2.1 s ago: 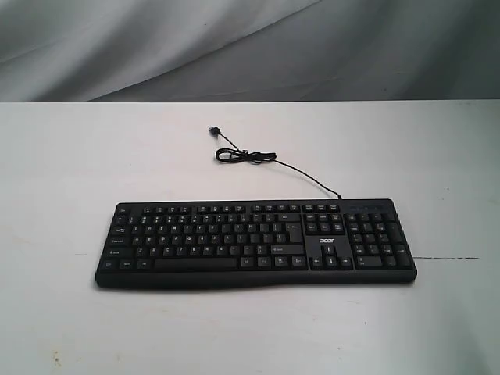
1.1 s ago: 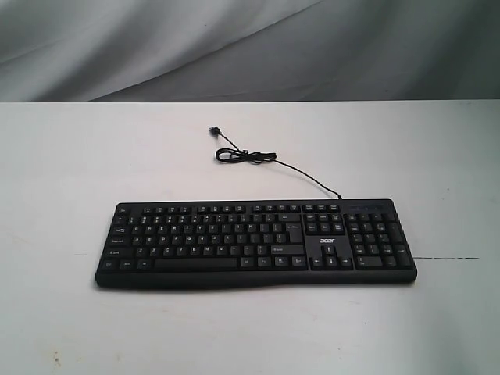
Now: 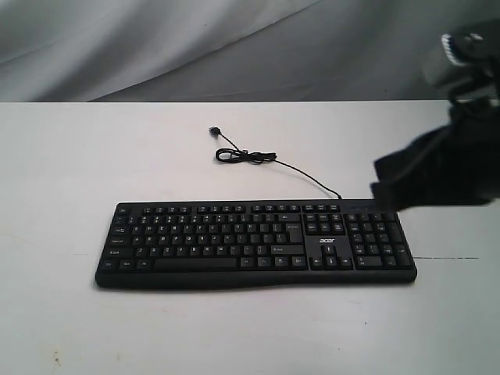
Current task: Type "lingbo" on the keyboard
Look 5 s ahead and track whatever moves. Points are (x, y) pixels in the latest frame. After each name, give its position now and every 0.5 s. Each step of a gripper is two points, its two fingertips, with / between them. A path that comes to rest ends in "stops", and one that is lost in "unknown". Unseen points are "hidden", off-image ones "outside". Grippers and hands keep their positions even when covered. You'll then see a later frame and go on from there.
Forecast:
robot's right gripper: (382, 167)/(382, 167) (248, 166)/(248, 166) (231, 210)/(231, 210) (231, 220)/(231, 220) (231, 234)/(231, 234) (233, 228)/(233, 228) (241, 228)/(241, 228) (238, 229)/(238, 229) (235, 232)/(235, 232) (219, 203)/(219, 203) (217, 220)/(217, 220)

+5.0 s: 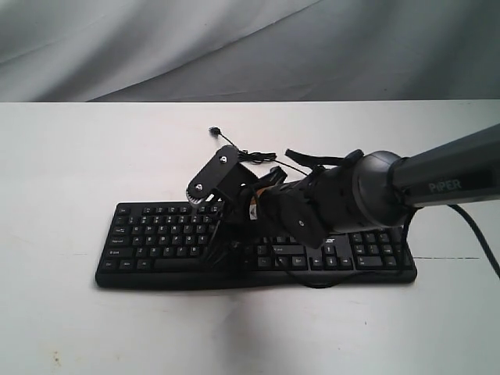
robot's right gripper: (217, 220)/(217, 220) (216, 221)/(216, 221) (216, 220)/(216, 220) (218, 225)/(218, 225) (218, 219)/(218, 219) (194, 234)/(194, 234) (201, 249)/(201, 249) (201, 250)/(201, 250) (195, 238)/(195, 238) (184, 231)/(184, 231) (182, 231)/(182, 231)

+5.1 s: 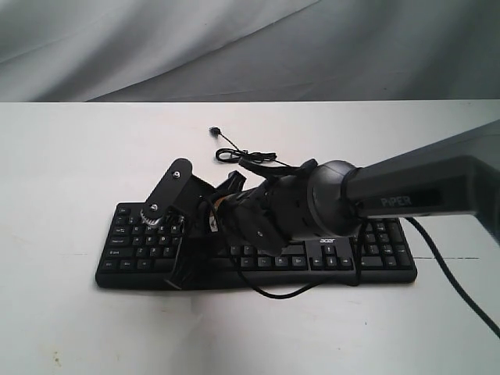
robot's right gripper: (182, 231)/(182, 231) (183, 231)/(183, 231) (189, 229)/(189, 229) (180, 246)/(180, 246) (184, 242)/(184, 242) (187, 249)/(187, 249) (199, 216)/(199, 216) (228, 210)/(228, 210) (232, 224)/(232, 224) (234, 222)/(234, 222) (230, 167)/(230, 167)

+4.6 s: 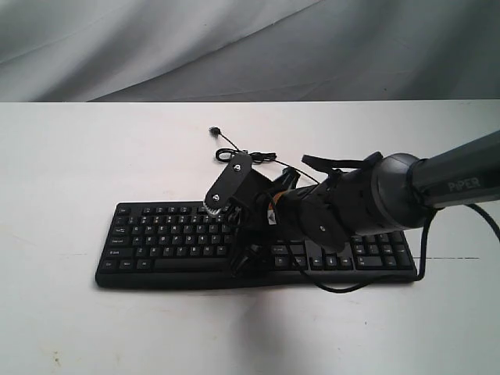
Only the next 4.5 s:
robot's right gripper: (234, 221)/(234, 221) (235, 151)/(235, 151) (337, 131)/(337, 131) (359, 149)/(359, 149) outside outside outside outside outside outside

